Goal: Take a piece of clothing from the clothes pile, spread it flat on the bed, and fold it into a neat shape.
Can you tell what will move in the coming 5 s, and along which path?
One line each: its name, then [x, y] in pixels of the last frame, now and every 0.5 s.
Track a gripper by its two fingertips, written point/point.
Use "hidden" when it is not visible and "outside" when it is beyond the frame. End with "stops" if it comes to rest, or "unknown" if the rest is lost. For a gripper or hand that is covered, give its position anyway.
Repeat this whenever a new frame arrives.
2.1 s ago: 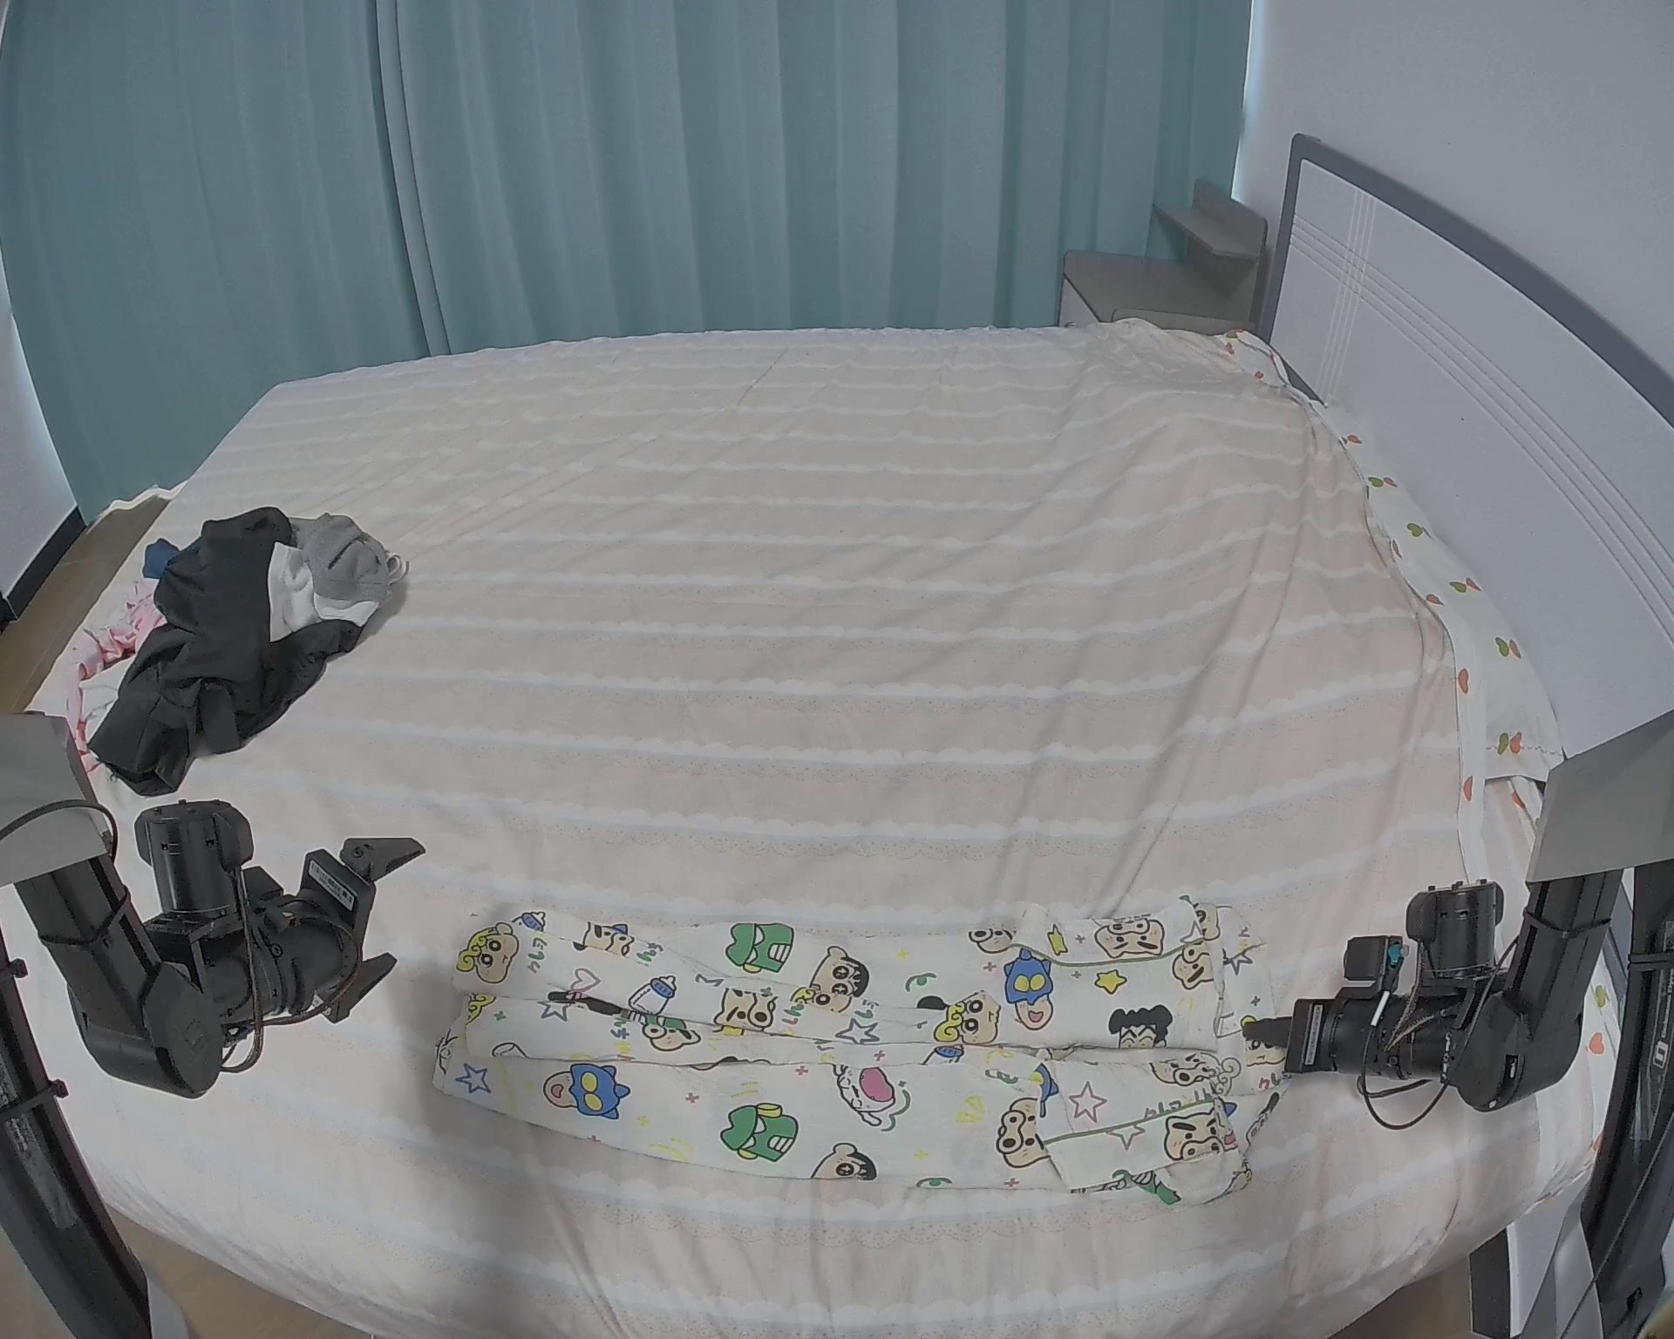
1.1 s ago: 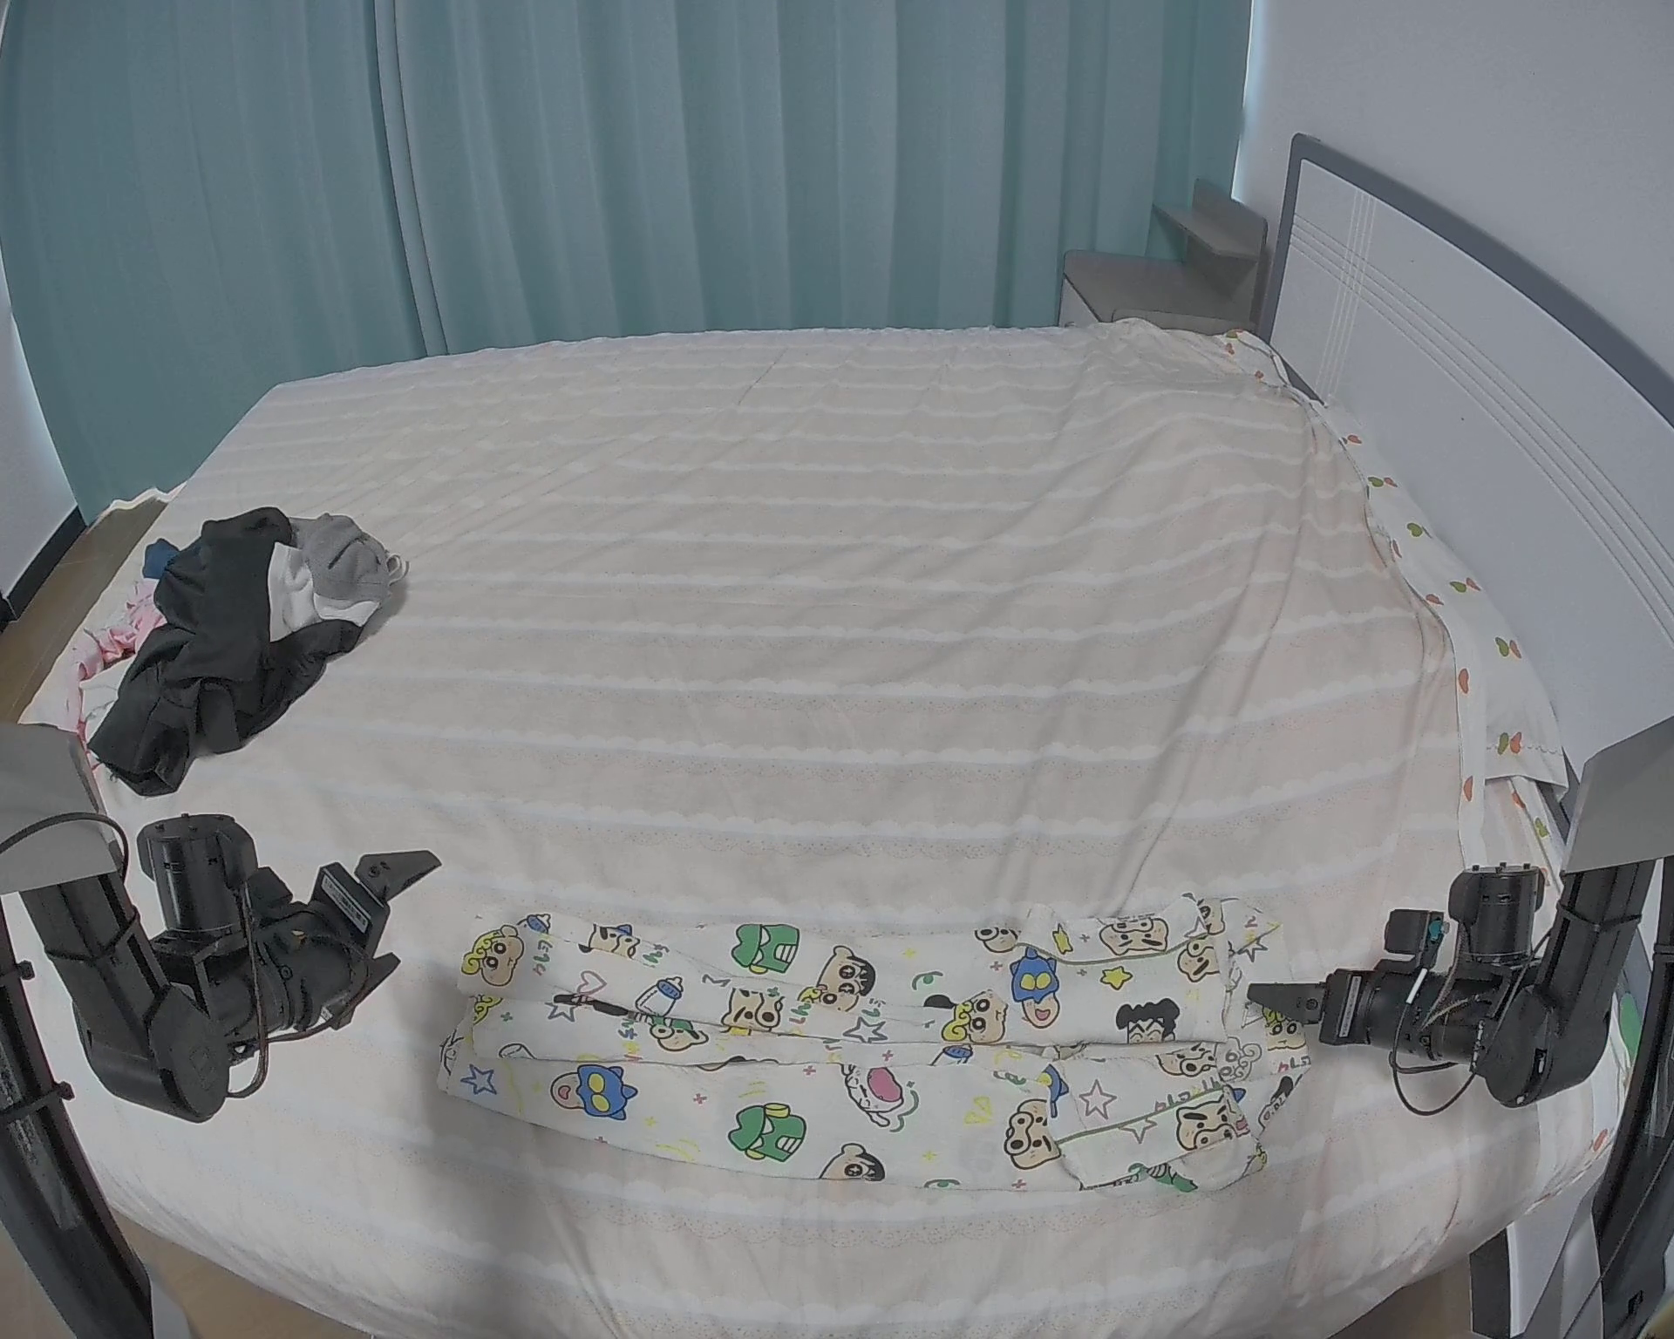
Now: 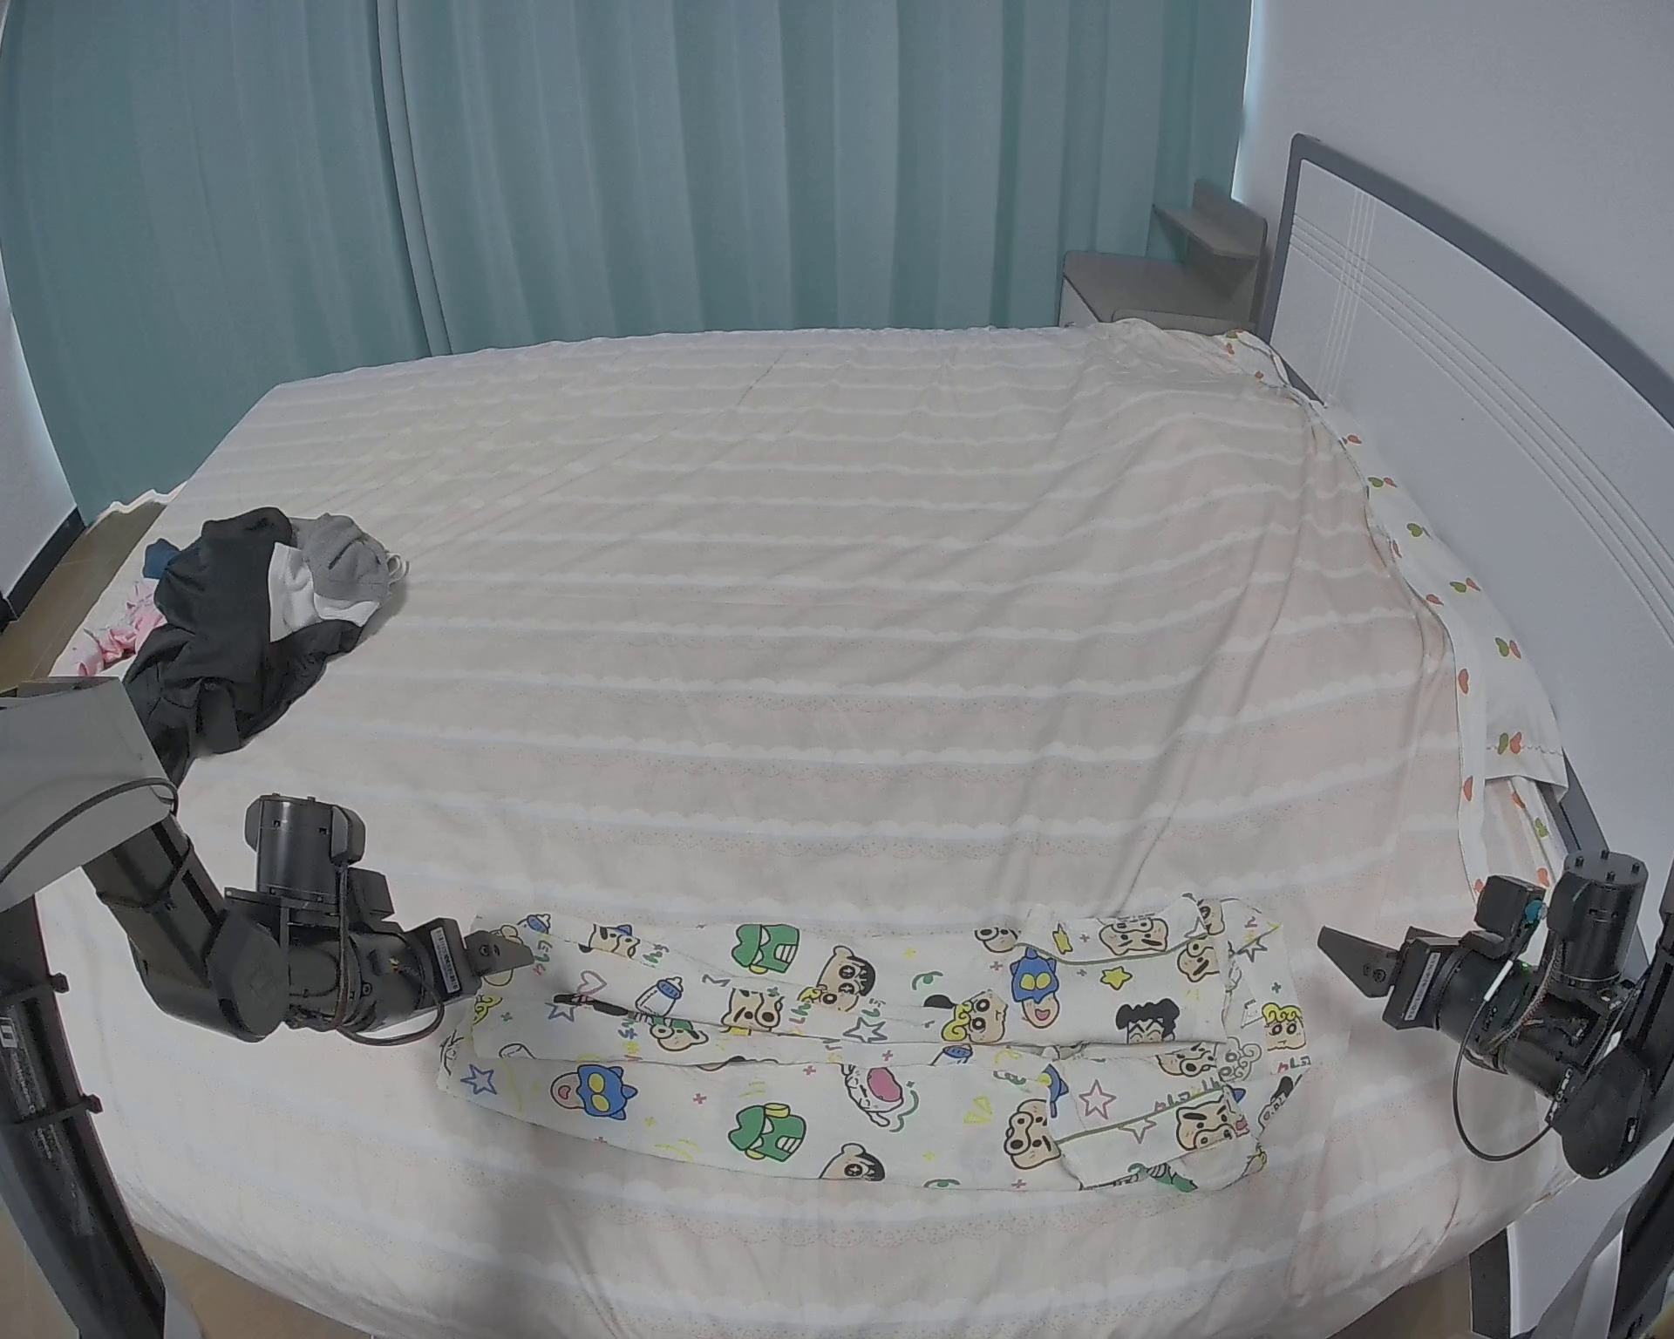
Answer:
white cartoon-print shirt: [882, 1041] [882, 1041] [882, 1041] [882, 1041] [876, 1043] [834, 1046] [775, 1046] [701, 1046] [622, 1044] [596, 1040] [612, 1034]
robot's left gripper: [432, 990]/[522, 954] [463, 995]/[554, 963] [468, 1000]/[561, 970] [512, 995]/[518, 994] [491, 1002]/[496, 1000] [441, 997]/[446, 994] [362, 972]/[365, 968] [289, 971]/[292, 967] [209, 966]/[210, 961] [167, 937]/[168, 931] [273, 861]/[275, 855]

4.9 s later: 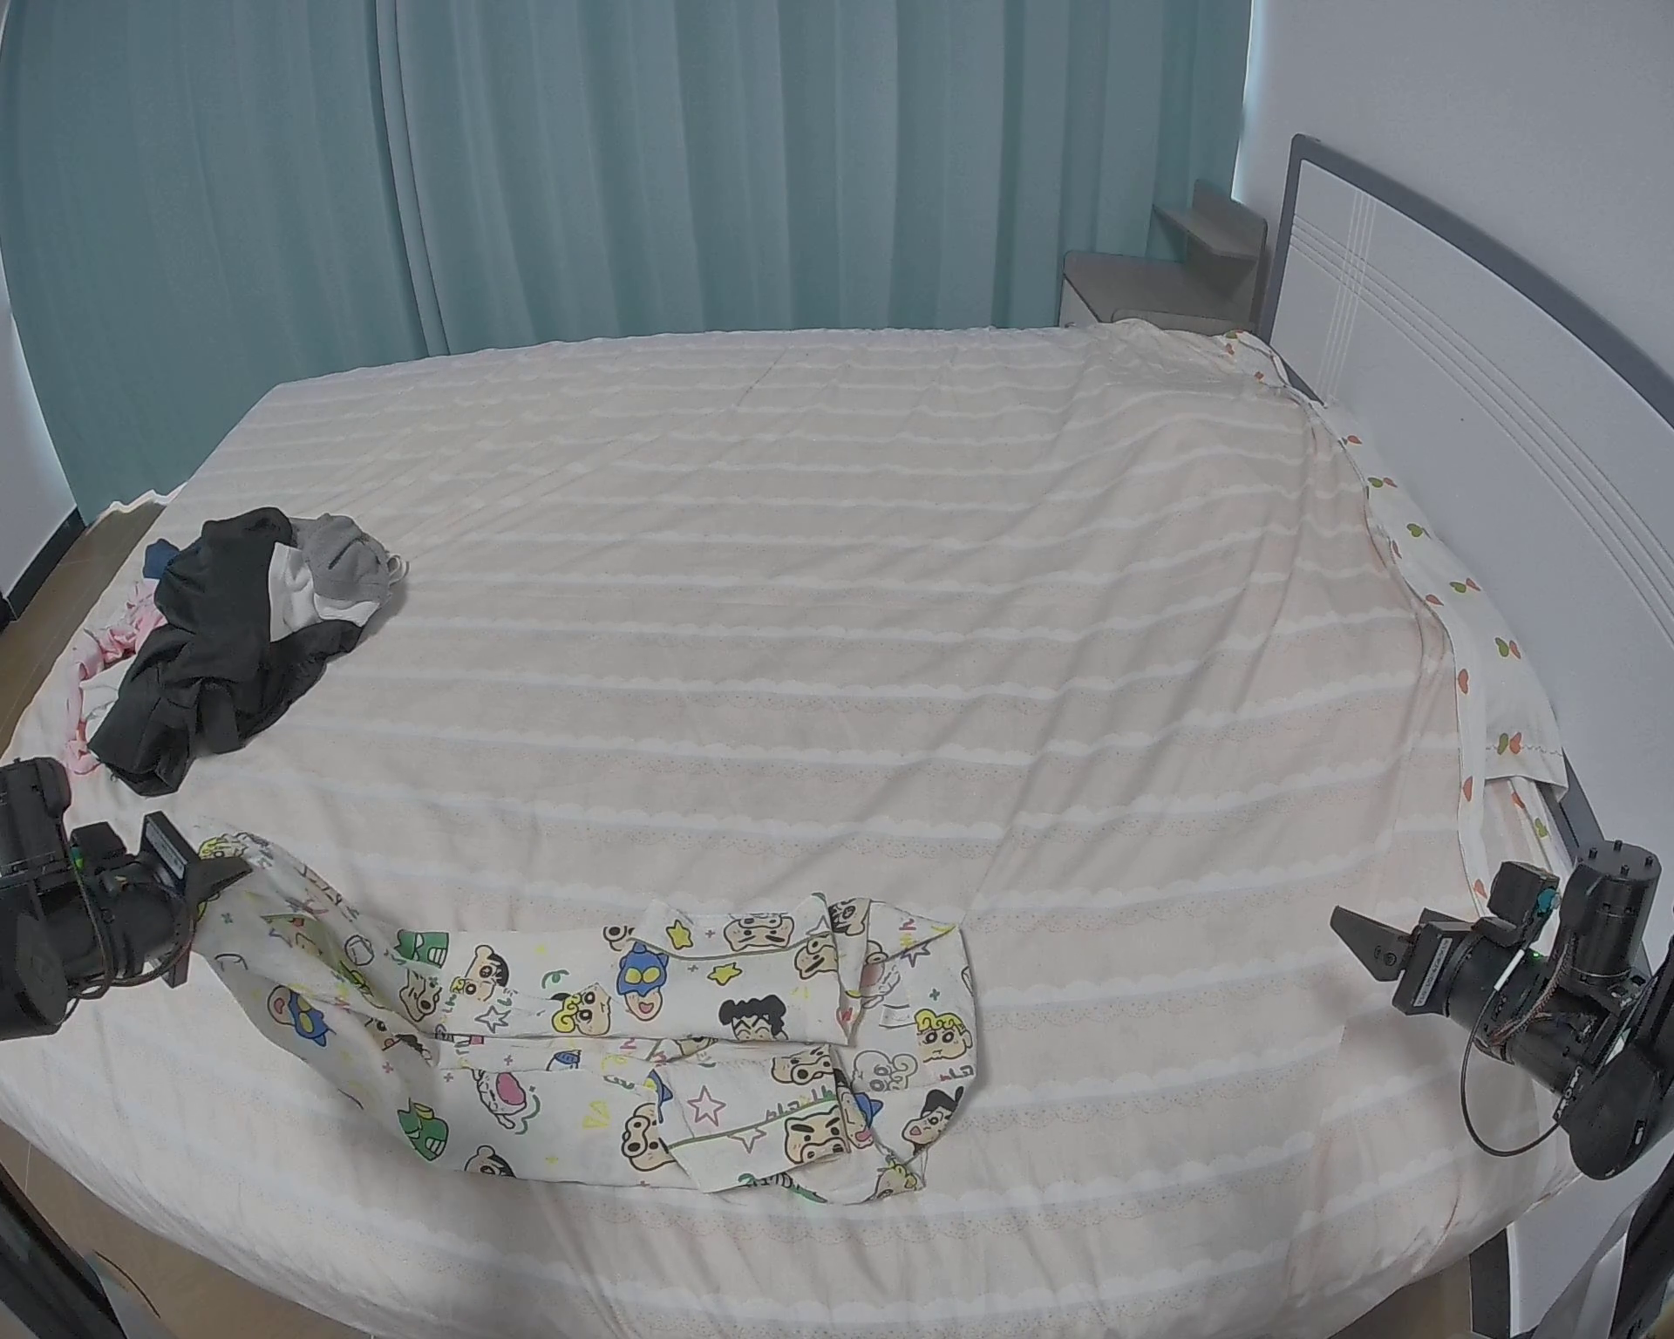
white cartoon-print shirt: [602, 1036] [654, 1027] [706, 1019] [722, 1013] [728, 1008] [738, 1025] [749, 1047] stops
robot's left gripper: [240, 872]/[241, 866] [460, 836]/[464, 830] [649, 810]/[655, 805] [683, 810]/[686, 805] [687, 779]/[690, 773] [684, 787]/[695, 754] [656, 776]/[692, 677] [503, 764]/[523, 642] [394, 958]/[394, 826] [375, 986]/[362, 852] [378, 997]/[367, 863]
robot's right gripper: [1341, 900]/[1426, 905] [1343, 897]/[1428, 902] [1346, 893]/[1431, 898] [1346, 893]/[1431, 898] [1344, 892]/[1430, 896] [1345, 891]/[1430, 895] [1340, 894]/[1424, 900] [1188, 965]/[1268, 973] [966, 1031]/[1062, 1023] [878, 1061]/[973, 1047] [888, 1082]/[958, 1058]

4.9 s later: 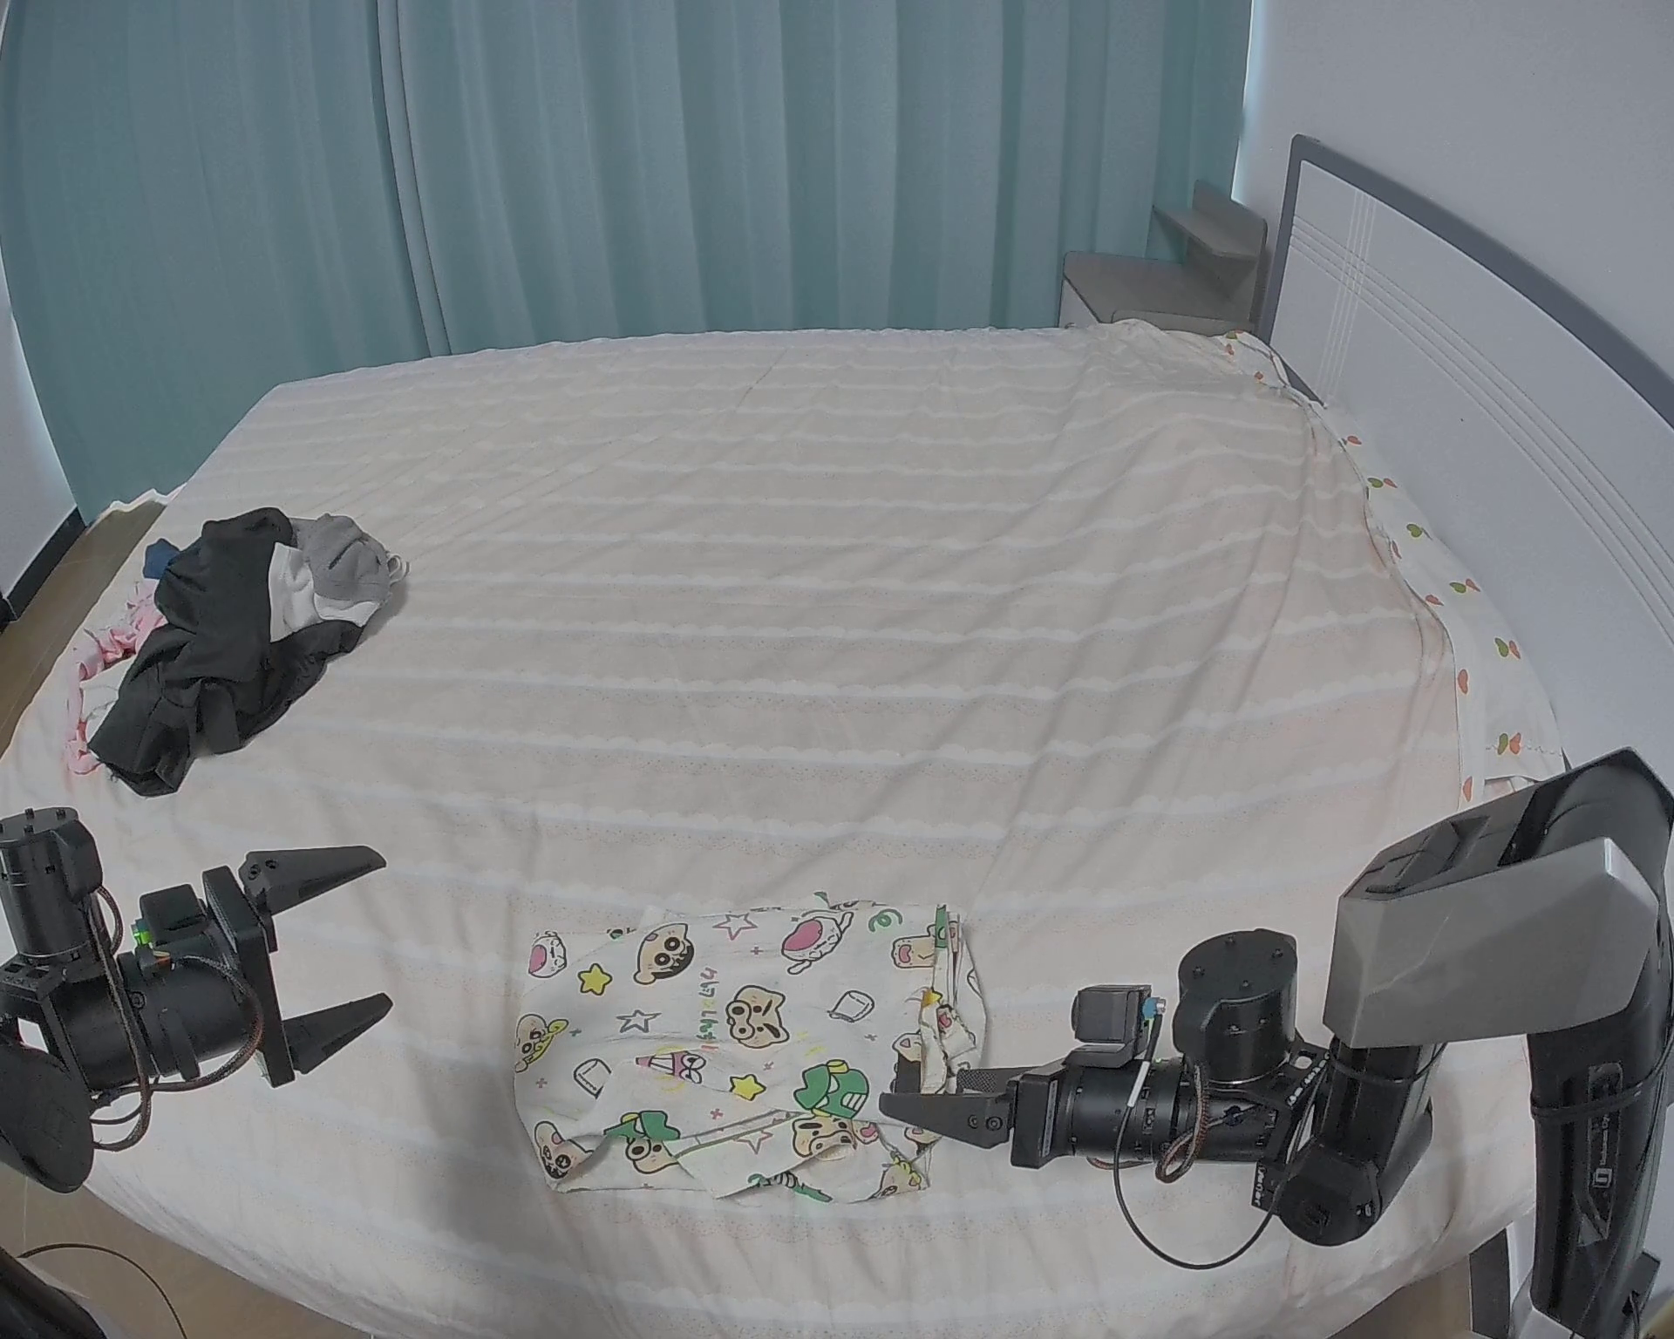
white cartoon-print shirt: [751, 1051] [751, 1051] [751, 1051] [752, 1051] [753, 1051] [753, 1051] [753, 1051] [768, 1052] [807, 1056] [850, 1061] [876, 1064]
robot's right gripper: [883, 1087]/[959, 1065] [894, 1063]/[951, 1043] [900, 1083]/[947, 1064] [905, 1070]/[940, 1059] [932, 1063]/[934, 1062] [980, 1075]/[983, 1074] [1004, 1071]/[1006, 1070] [1001, 1075]/[1004, 1074] [1003, 1069]/[1005, 1068] [1061, 1034]/[1064, 1034] [1053, 1059]/[1115, 1040]

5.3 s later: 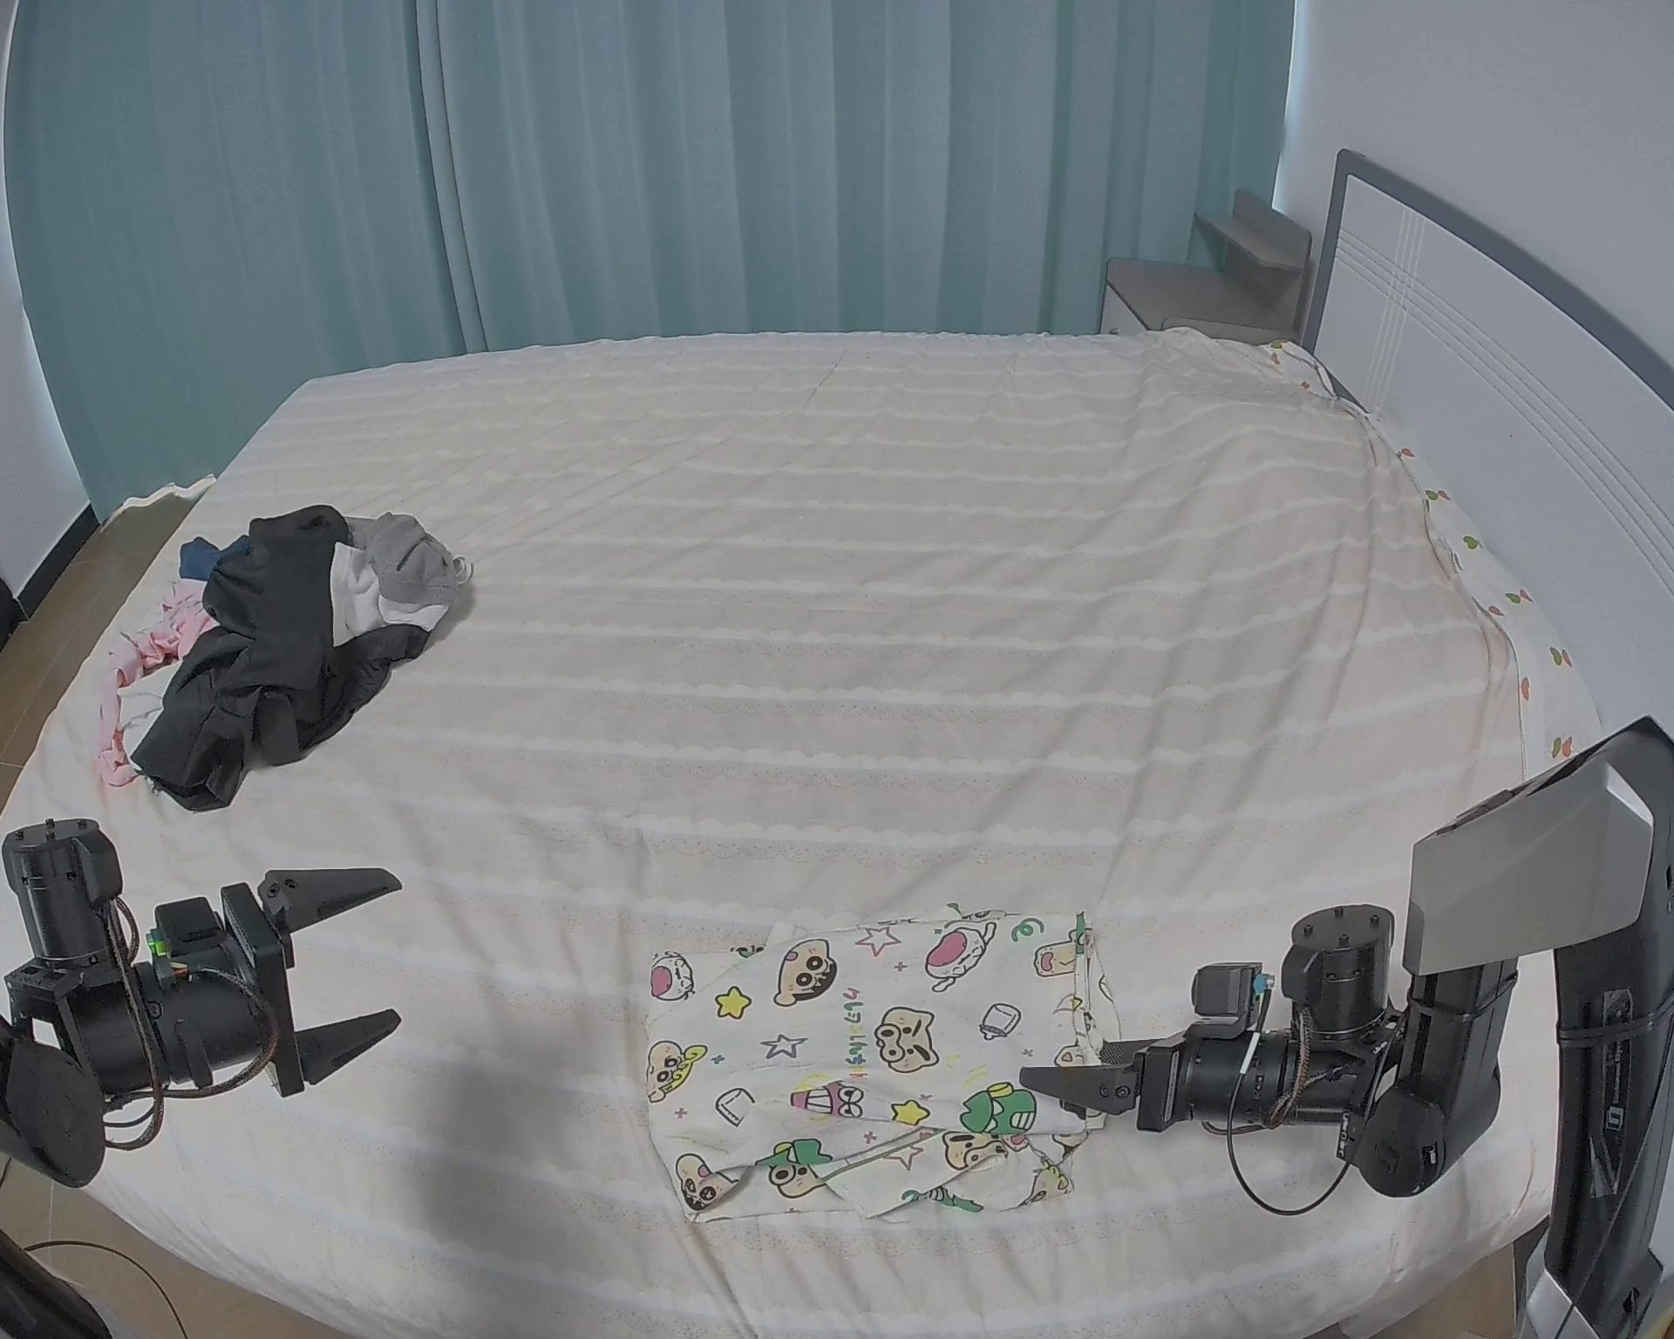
robot's right gripper: [1024, 1061]/[1091, 1038] [1022, 1078]/[1072, 1062] [1073, 1073]/[1076, 1072] [1106, 1090]/[1109, 1090] [1108, 1107]/[1126, 1101] [1096, 972]/[1164, 959] [1048, 894]/[1120, 890] [1033, 920]/[1077, 916] [1059, 879]/[1063, 879] [1068, 834]/[1072, 834] [1043, 847]/[1103, 847]

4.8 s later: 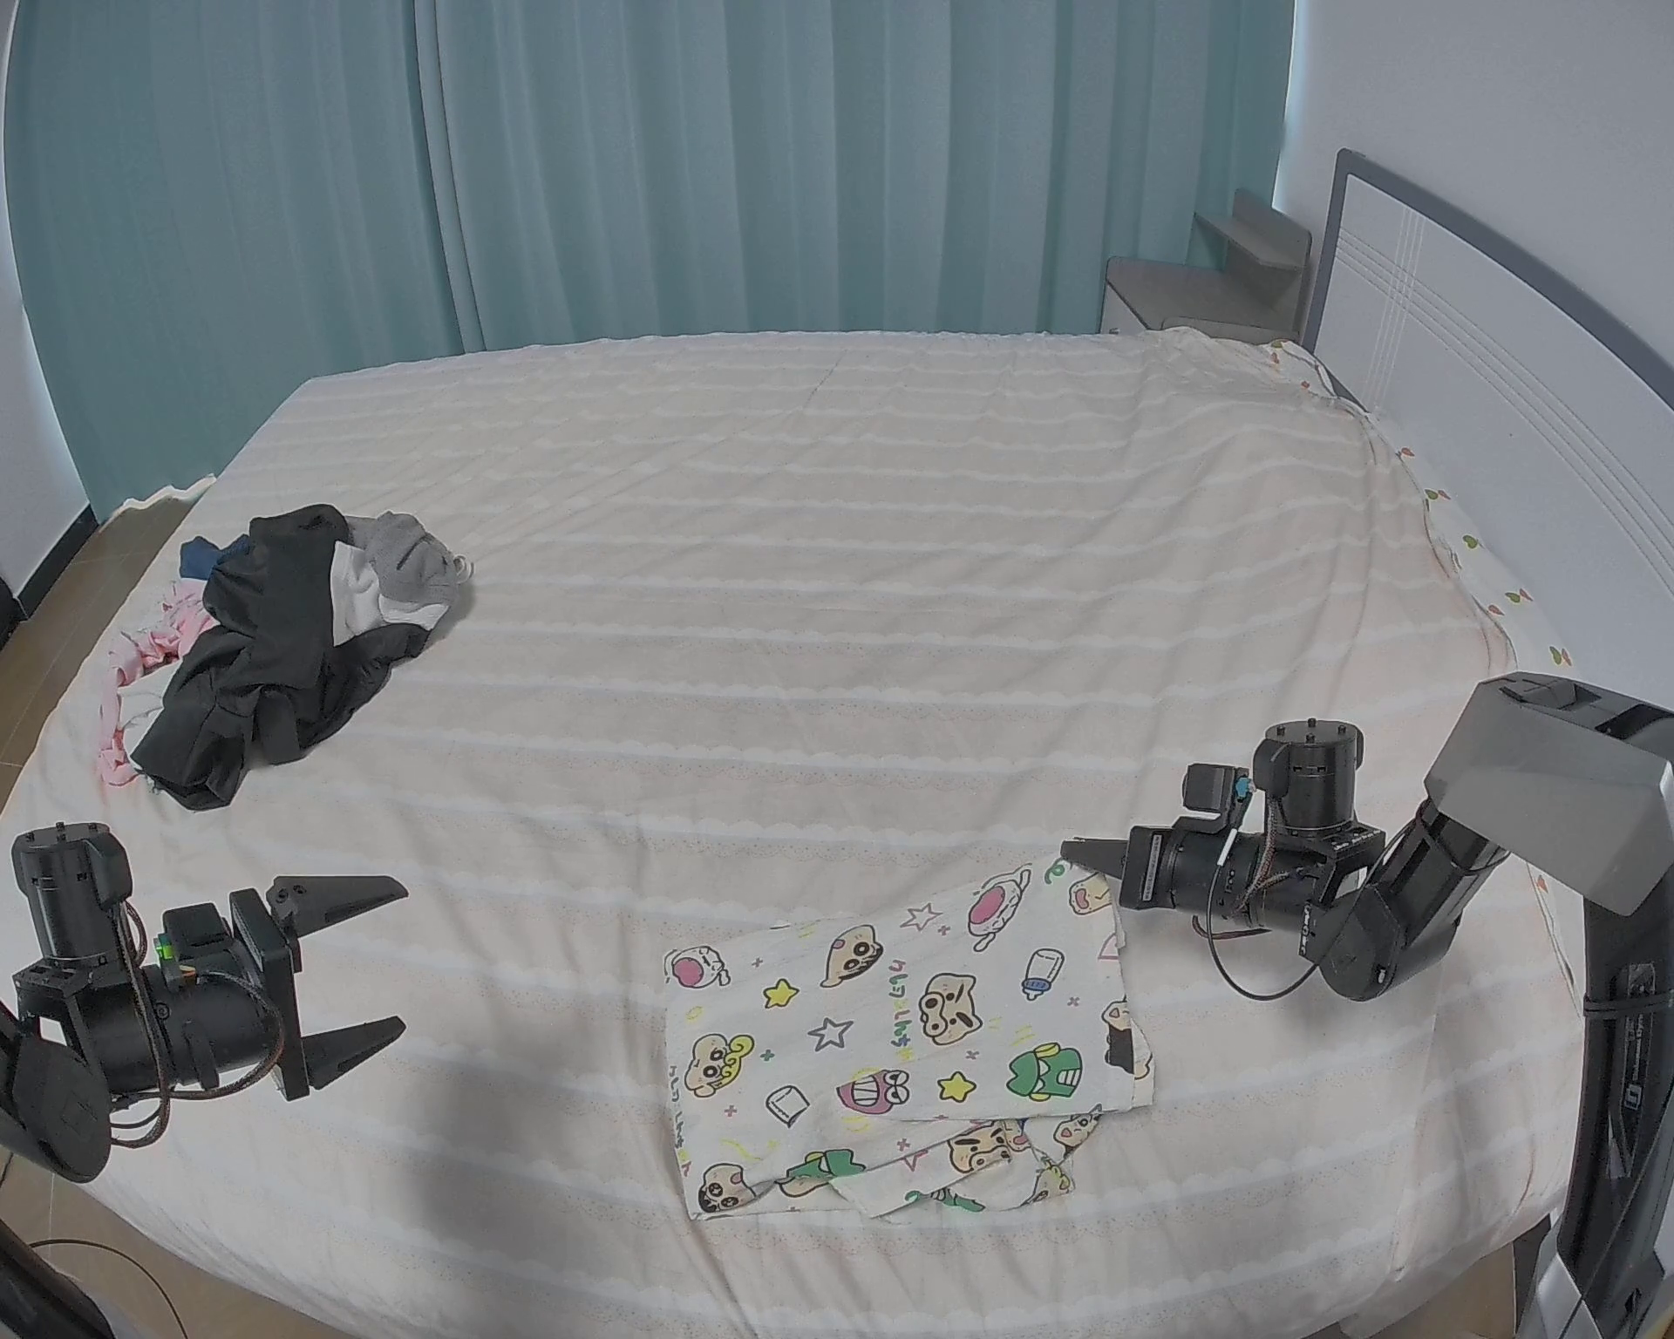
robot's right gripper: [1064, 834]/[1073, 834] [1064, 919]/[1136, 916] [1083, 990]/[1155, 973] [1064, 1054]/[1137, 1028] [1074, 1045]/[1146, 1013] [1065, 1094]/[1137, 1054] [1057, 1096]/[1129, 1059] [1054, 1104]/[1127, 1067] [1049, 1103]/[1121, 1068] [1055, 1099]/[1127, 1067] [1072, 1087]/[1090, 1079]

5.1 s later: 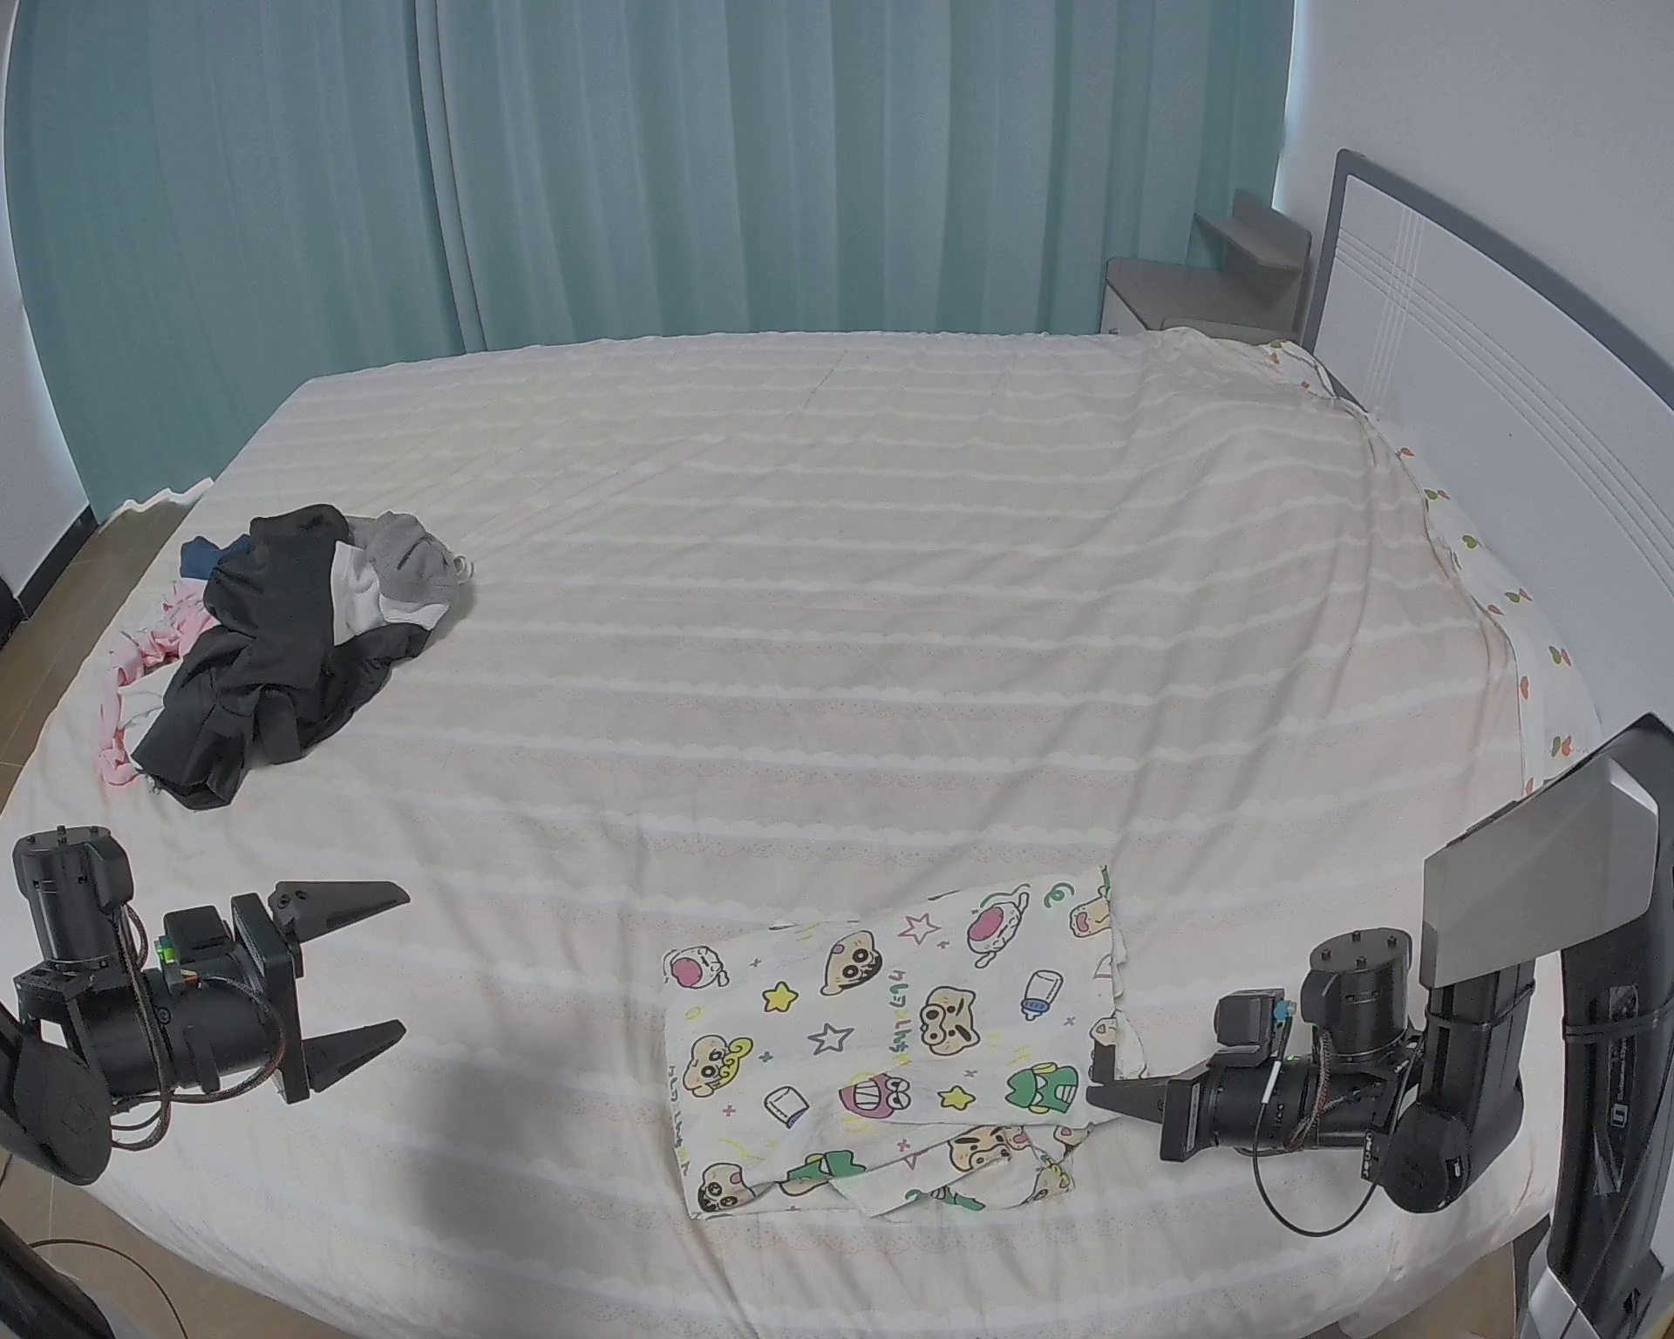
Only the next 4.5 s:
robot's left gripper: [393, 1022]/[391, 896] [393, 1021]/[391, 895] [393, 1021]/[391, 896] [393, 1021]/[391, 895] [393, 1022]/[392, 897] [449, 1005]/[477, 901] [503, 1068]/[596, 1054] [602, 1066]/[692, 1040] [635, 1020]/[721, 1002] [641, 1041]/[727, 1028]
robot's right gripper: [1089, 1081]/[1092, 1079] [1123, 1089]/[1126, 1088] [1145, 1093]/[1148, 1092] [1159, 1114]/[1162, 1113] [1164, 1116]/[1174, 1111] [1148, 1100]/[1217, 1066] [1142, 1099]/[1212, 1062] [1142, 1103]/[1212, 1063] [1141, 1084]/[1212, 1046] [1121, 1026]/[1193, 996]

